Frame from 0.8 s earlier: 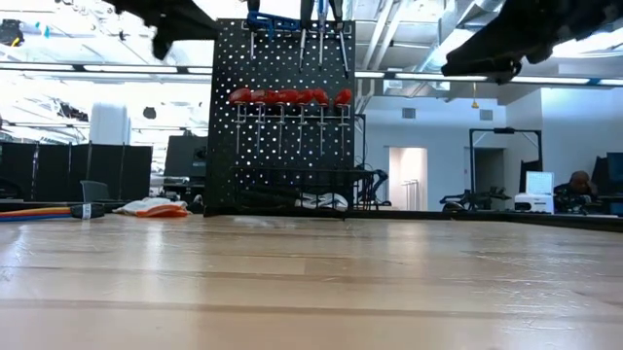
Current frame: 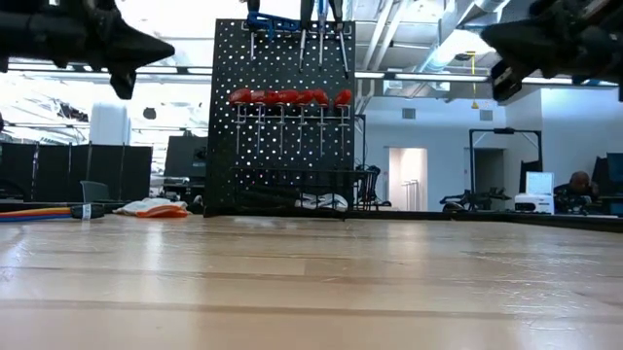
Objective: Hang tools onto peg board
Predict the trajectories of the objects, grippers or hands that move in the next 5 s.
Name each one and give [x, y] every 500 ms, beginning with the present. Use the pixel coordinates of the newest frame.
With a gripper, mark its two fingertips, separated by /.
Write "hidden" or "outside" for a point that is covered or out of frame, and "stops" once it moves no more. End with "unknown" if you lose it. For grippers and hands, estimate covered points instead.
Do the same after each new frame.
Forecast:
robot's left gripper: [171, 51]/[171, 51] [167, 76]/[167, 76] [164, 91]/[164, 91] [162, 86]/[162, 86] [159, 85]/[159, 85] [160, 87]/[160, 87] stops
robot's right gripper: [487, 29]/[484, 33] [530, 9]/[528, 11] [530, 18]/[528, 19] [544, 51]/[542, 52] [553, 42]/[551, 43] stops

